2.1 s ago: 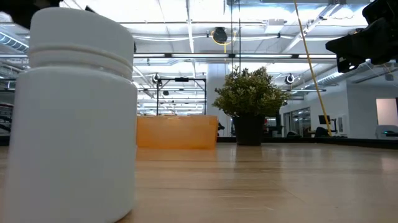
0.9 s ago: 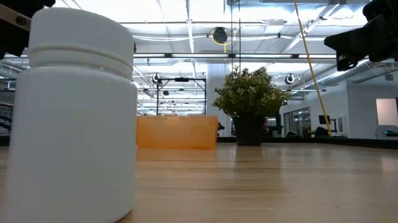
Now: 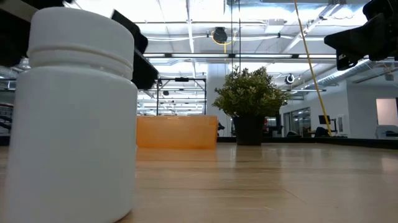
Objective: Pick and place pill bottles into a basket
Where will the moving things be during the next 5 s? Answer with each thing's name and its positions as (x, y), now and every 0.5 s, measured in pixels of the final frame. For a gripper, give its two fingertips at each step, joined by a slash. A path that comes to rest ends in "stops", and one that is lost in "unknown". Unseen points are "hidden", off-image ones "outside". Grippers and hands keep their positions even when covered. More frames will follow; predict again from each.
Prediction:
white pill bottle: (75, 118) (75, 118) (75, 118) (75, 118) (73, 115) (116, 115) (154, 98) (186, 57) (183, 60) (175, 82) (168, 97)
robot's left gripper: (180, 82)/(48, 22) (188, 86)/(83, 30) (195, 114)/(80, 76) (189, 102)/(118, 75) (187, 90)/(140, 68) (182, 76)/(149, 61) (214, 94)/(204, 89) (215, 38)/(212, 31) (190, 52)/(191, 49) (182, 72)/(185, 70) (176, 87)/(178, 85)

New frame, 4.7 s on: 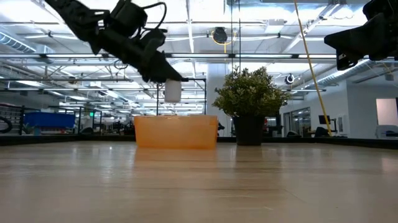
white pill bottle: (173, 89) (164, 102) (165, 108) (169, 119) (172, 128) stops
robot's left gripper: (180, 79)/(183, 76) (173, 92)/(175, 89) (170, 94)/(172, 91) (179, 107)/(180, 104) (184, 112)/(185, 111) (185, 91)/(184, 85) (144, 57)/(106, 25) outside outside outside outside

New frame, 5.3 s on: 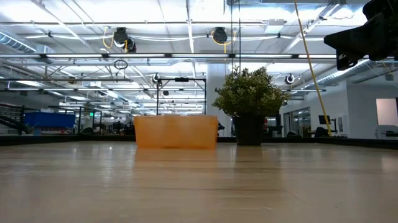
robot's left gripper: outside outside outside outside outside outside outside outside outside outside (11, 97)/outside

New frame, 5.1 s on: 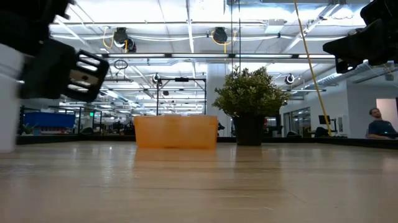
white pill bottle: (0, 98) (86, 85) (115, 108) (129, 140) (123, 144) (108, 148) (140, 153) (171, 157) (193, 161) (198, 161) (208, 161)
robot's left gripper: (40, 97)/outside (132, 81)/(100, 74) (158, 81)/(143, 78) (154, 66)/(152, 65) (158, 94)/(153, 89) (150, 86)/(131, 60) (164, 183)/(131, 199) (154, 157)/(109, 181) (180, 129)/(127, 157) (203, 95)/(128, 98) (228, 118)/(170, 137)

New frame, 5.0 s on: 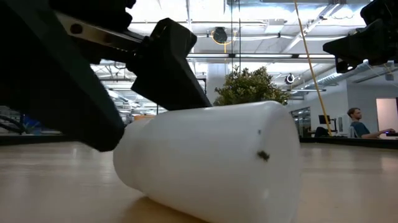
white pill bottle: (208, 161) (224, 159) (239, 153) (224, 99) (209, 44) (204, 39) (203, 47) (204, 51) (211, 48) (218, 46) (223, 27)
robot's left gripper: (228, 118)/(170, 137) (244, 157)/(214, 176) (248, 153)/(237, 163) (228, 71)/(218, 65) (209, 39)/(205, 31) (211, 52)/(210, 45) (209, 54)/(208, 46) (202, 61)/(201, 54) (203, 60)/(202, 53) (203, 43)/(201, 30) outside
robot's right gripper: (324, 47)/(324, 47) (324, 47)/(324, 47) (324, 47)/(324, 47) (324, 45)/(324, 45) outside (314, 11)/(313, 14) (260, 27)/(253, 55) (213, 41)/(214, 70) (209, 40)/(208, 56) (218, 52)/(216, 66) (231, 21)/(226, 36)

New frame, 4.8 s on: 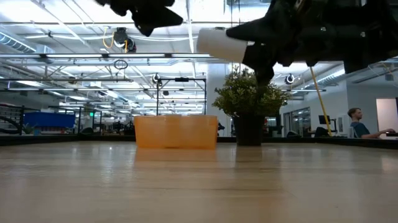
white pill bottle: (223, 45) (223, 0) (201, 0) (181, 6) (179, 9) (176, 12) (169, 33) (154, 79) (150, 96) (149, 102) (152, 114)
robot's left gripper: (186, 24)/(180, 8) (165, 8)/outside (176, 1)/outside (187, 7)/outside (187, 8)/outside (188, 12)/outside (178, 21)/(177, 7) (160, 72)/(164, 69) (155, 92)/(159, 90) (155, 93)/(158, 90) (159, 113)/(163, 111)
robot's right gripper: (228, 41)/(225, 55) outside/(221, 1) outside outside/(186, 10) (184, 4)/(184, 17) (184, 7)/(186, 19) outside/(205, 12) outside/(233, 11) stops

